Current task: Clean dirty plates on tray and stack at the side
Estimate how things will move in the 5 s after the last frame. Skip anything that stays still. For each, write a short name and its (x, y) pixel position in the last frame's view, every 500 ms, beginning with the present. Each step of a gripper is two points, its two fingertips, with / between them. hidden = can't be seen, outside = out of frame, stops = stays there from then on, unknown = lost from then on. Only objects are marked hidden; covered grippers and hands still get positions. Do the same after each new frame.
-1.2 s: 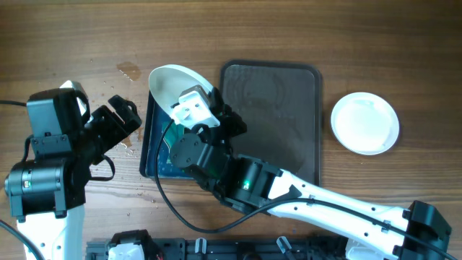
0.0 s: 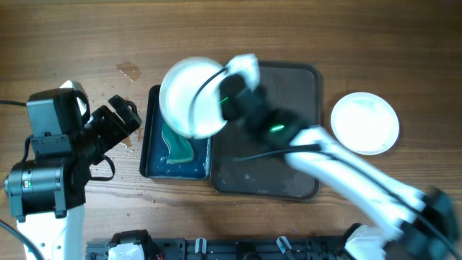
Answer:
white plate: (195, 97) (375, 94) (366, 122) stops
robot's left gripper: (99, 131)/(133, 106) (99, 131)/(133, 106) (99, 131)/(133, 106) (99, 131)/(133, 106) (99, 131)/(133, 106) (99, 131)/(133, 106) (99, 131)/(133, 106) (94, 124)/(129, 101) (124, 136)/(160, 137) (140, 137)/(173, 140) (140, 137)/(173, 140)
robot's right gripper: (233, 87)/(233, 87) (405, 136)/(405, 136) (340, 109)/(360, 113) (286, 148)/(312, 138) (287, 134)/(312, 135) (320, 145)/(358, 135) (312, 139)/(348, 131) stops

